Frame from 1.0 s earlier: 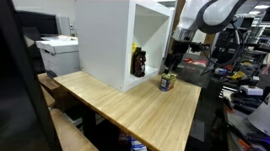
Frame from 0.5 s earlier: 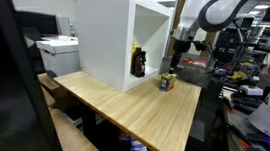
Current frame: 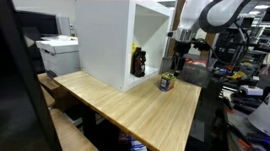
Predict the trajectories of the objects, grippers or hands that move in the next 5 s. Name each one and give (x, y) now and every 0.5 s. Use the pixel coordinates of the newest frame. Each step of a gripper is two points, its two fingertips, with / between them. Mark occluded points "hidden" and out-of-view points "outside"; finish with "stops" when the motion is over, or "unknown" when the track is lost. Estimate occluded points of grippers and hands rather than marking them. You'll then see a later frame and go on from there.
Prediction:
blue spam can with gold top: (167, 82) (168, 82) (168, 82) (168, 82) (168, 82) (168, 82) (165, 79) (159, 71) (156, 64) (155, 62) (152, 64)
gripper: (173, 69)/(175, 76) (171, 72)/(179, 79) (168, 70)/(178, 77) (165, 69)/(177, 77) (165, 75)/(177, 82) (167, 78)/(174, 82) (165, 76)/(173, 80) (159, 67)/(166, 72) (156, 60)/(162, 65) (155, 58)/(160, 64) (153, 60)/(158, 66)

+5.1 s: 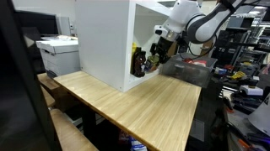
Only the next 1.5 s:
gripper: (152, 60)/(157, 66) (150, 61)/(155, 66) (149, 59)/(155, 66) (147, 55)/(153, 64)

